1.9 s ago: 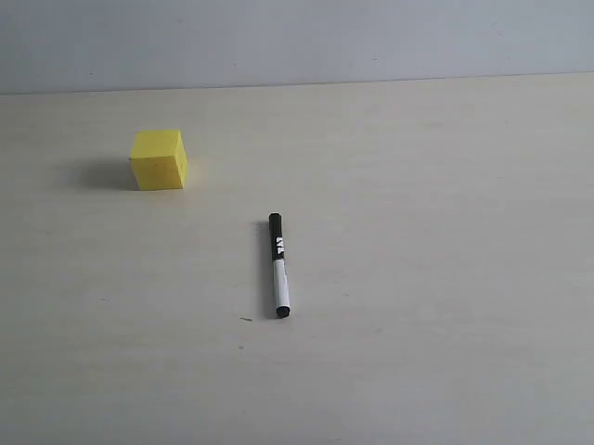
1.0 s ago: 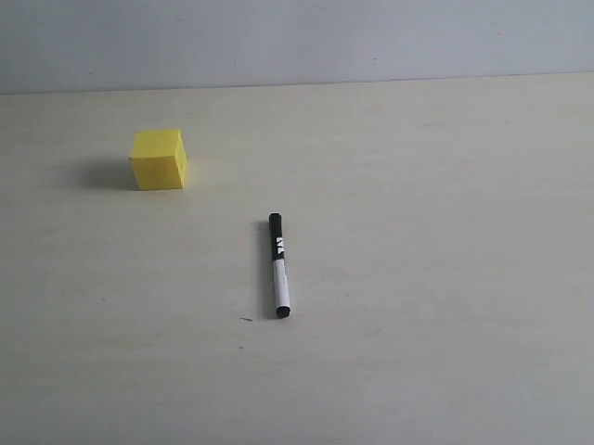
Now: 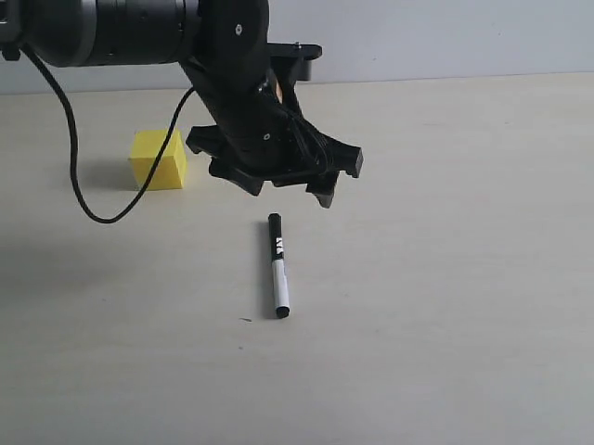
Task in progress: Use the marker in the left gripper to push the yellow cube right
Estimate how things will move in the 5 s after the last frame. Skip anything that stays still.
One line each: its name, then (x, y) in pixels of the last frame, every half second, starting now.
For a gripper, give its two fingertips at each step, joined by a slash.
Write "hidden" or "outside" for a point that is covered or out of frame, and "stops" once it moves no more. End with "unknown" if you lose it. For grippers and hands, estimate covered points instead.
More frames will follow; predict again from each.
black and white marker: (279, 265) (279, 265) (279, 265) (279, 265) (279, 265) (278, 265) (298, 226) (246, 137) (106, 110) (43, 132) (68, 161)
robot's left gripper: (260, 190)/(327, 202) (287, 163)/(353, 171) (322, 155)/(387, 145) (247, 223)/(314, 222) (243, 267)/(309, 265) (254, 283)/(304, 282) (281, 267)/(298, 269) (245, 140)/(256, 153) (57, 91)/(60, 105) (22, 131)/(19, 143) (53, 164)/(49, 175)

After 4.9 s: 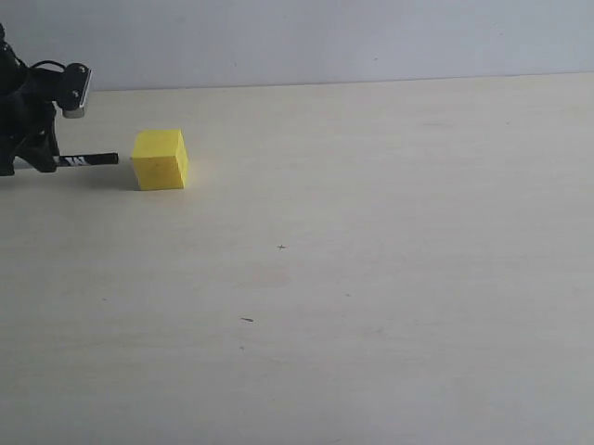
black and white marker: (59, 161) (101, 161) (90, 159) (177, 158) (187, 146) (196, 135) (208, 134) (226, 149) (224, 150) (214, 143) (223, 142)
yellow cube: (159, 159) (177, 159) (224, 157) (251, 155) (270, 152) (288, 150) (304, 149) (314, 149) (318, 149) stops
robot's left gripper: (50, 161)/(46, 172) (93, 160)/(88, 170) (81, 159)/(78, 169) (163, 155)/(159, 166) (170, 142)/(168, 153) (186, 133)/(182, 145) (204, 141)/(201, 152) (238, 152)/(234, 163) (219, 145)/(217, 157) (195, 147)/(195, 158) (206, 149)/(207, 160)

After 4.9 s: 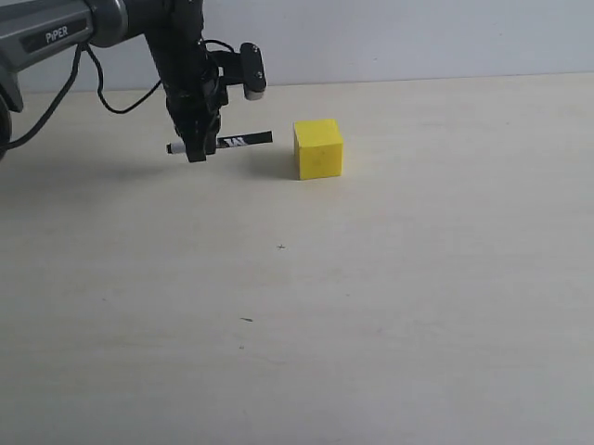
black and white marker: (220, 143) (234, 138) (248, 133) (263, 128) (268, 141) (296, 143) (305, 138) (297, 138) (318, 144) (318, 147) (319, 150)
yellow cube: (318, 149) (331, 149) (344, 148) (356, 147) (356, 147) (377, 148) (391, 148) stops
robot's left gripper: (205, 140)/(206, 151) (261, 148)/(261, 160) (232, 124)/(233, 136) (248, 125)/(249, 137) (253, 139)/(254, 151) (275, 138)/(276, 151) (274, 130)/(274, 143) (277, 131)/(277, 144) (305, 139)/(304, 152) stops

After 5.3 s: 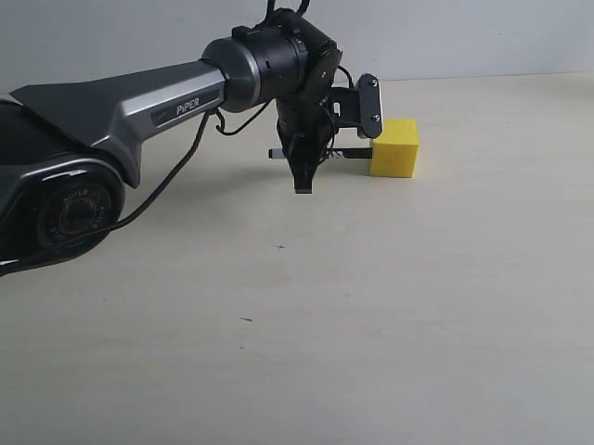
yellow cube: (394, 148) (396, 148) (398, 147) (398, 147) (398, 147) (398, 147) (398, 147) (398, 147) (401, 147) (407, 146) (413, 145)
robot's left gripper: (305, 148)/(305, 161) (307, 144)/(308, 157) (307, 147)/(308, 160) (309, 150)/(310, 163) (302, 139)/(303, 153) (294, 125)/(295, 140) (318, 128)/(318, 144) (309, 135)/(310, 150) (313, 142)/(314, 157) (305, 147)/(306, 162) (324, 143)/(326, 158)

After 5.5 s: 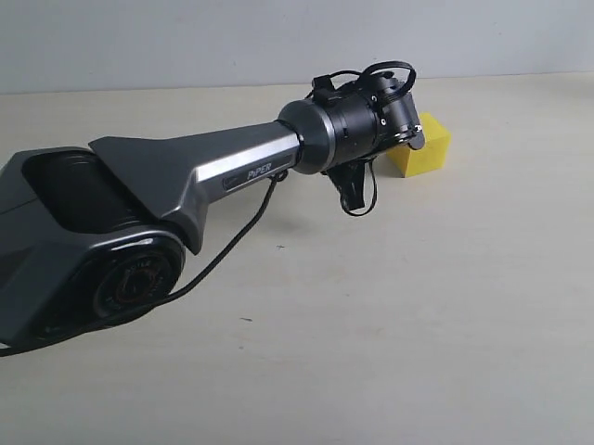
black and white marker: hidden (341, 156) (349, 152) (348, 150) (342, 164) (345, 164) (355, 159) (364, 153) (365, 111) (333, 123) (268, 202)
robot's left gripper: (323, 146)/(327, 160) (322, 149)/(328, 162) (332, 149)/(340, 161) (328, 144)/(336, 156) (318, 171)/(327, 183) (329, 167)/(339, 178) (338, 162)/(348, 172) (348, 159)/(358, 168) (347, 111)/(358, 121) (339, 122)/(355, 131) (240, 231)/(257, 239)

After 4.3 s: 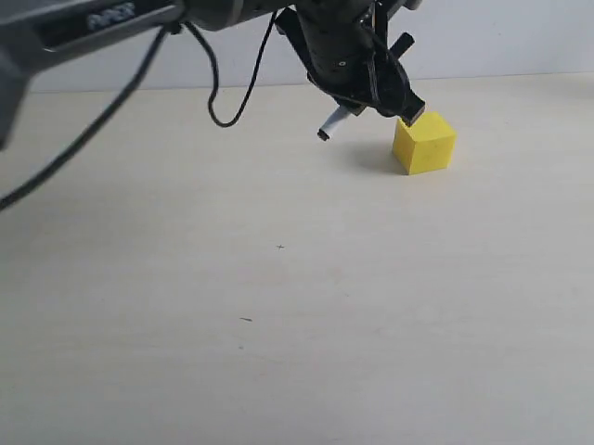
black and white marker: (366, 86) (283, 179) (273, 214) (282, 234) (283, 253) (279, 259) stops
robot's left gripper: (345, 95)/(359, 105) (269, 200)/(286, 209) (222, 237)/(240, 242) (260, 257)/(280, 259) (267, 265)/(285, 265) (275, 270)/(293, 269) (273, 266)/(298, 265) (273, 266)/(298, 265) (273, 212)/(273, 212) (245, 205)/(246, 205) (214, 299)/(214, 300)

